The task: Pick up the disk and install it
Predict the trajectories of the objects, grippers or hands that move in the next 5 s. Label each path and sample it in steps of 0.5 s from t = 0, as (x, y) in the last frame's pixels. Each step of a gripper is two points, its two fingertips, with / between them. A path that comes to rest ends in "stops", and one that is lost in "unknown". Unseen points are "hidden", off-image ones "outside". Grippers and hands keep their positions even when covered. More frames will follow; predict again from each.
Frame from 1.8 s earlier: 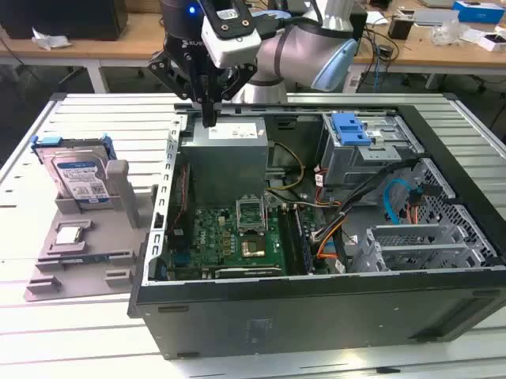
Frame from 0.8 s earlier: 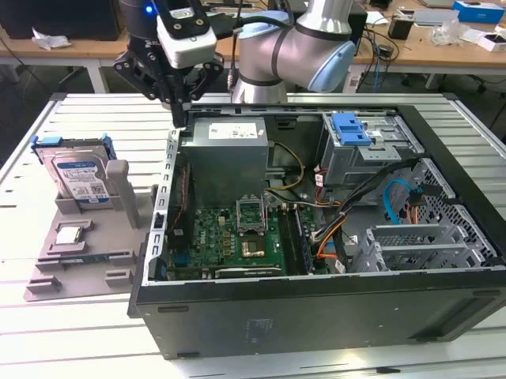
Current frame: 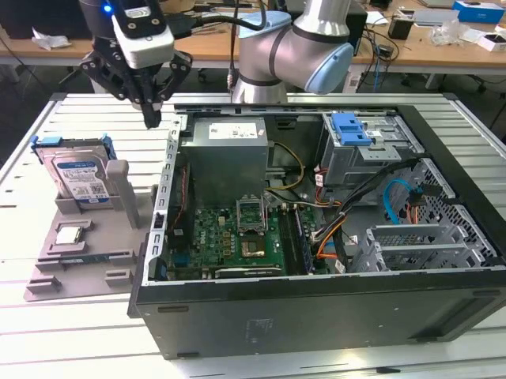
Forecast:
gripper: (158, 125)/(157, 125) (143, 125)/(143, 125) (133, 125)/(133, 125) (121, 125)/(120, 125) (109, 125)/(109, 125) (98, 125)/(98, 125) (86, 124)/(86, 124) (72, 124)/(72, 124) (56, 124)/(56, 124) (45, 125)/(44, 125) (36, 125)/(36, 125)

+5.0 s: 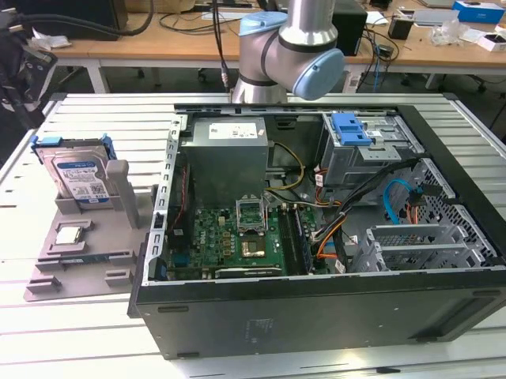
gripper: (36, 125)/(36, 125) (24, 125)/(24, 125) (11, 125)/(11, 125) outside outside outside outside (3, 125)/(2, 125) (22, 125)/(21, 125) stops

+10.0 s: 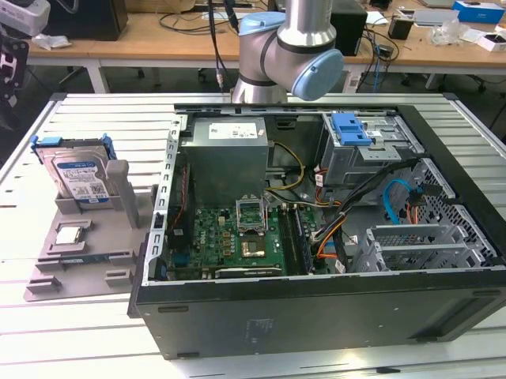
gripper: (14, 126)/(14, 126) (14, 126)/(13, 126) (13, 126)/(12, 127) (12, 127)/(12, 127) (13, 125)/(11, 128) (18, 119)/(5, 134) (20, 117)/(7, 132) (27, 111)/(14, 125) (35, 104)/(24, 117) (41, 101)/(29, 114) (46, 103)/(35, 116)

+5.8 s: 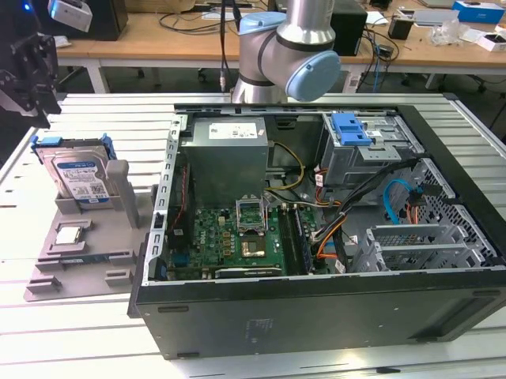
gripper: (54, 113)/(44, 126) (58, 118)/(48, 131) (60, 123)/(51, 136) (62, 129)/(54, 142) (63, 134)/(56, 147) (64, 135)/(57, 148) (64, 138)/(57, 151) (65, 137)/(58, 150) (63, 133)/(56, 146) (63, 137)/(57, 150) (69, 142)/(63, 155)

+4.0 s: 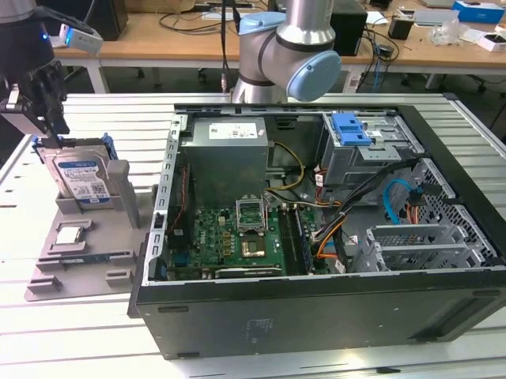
gripper: (63, 133)/(56, 146) (63, 137)/(57, 150) (69, 142)/(63, 155) (72, 147)/(66, 161) (74, 152)/(69, 166) (75, 154)/(69, 167) (75, 154)/(70, 167) (74, 155)/(70, 166) stops

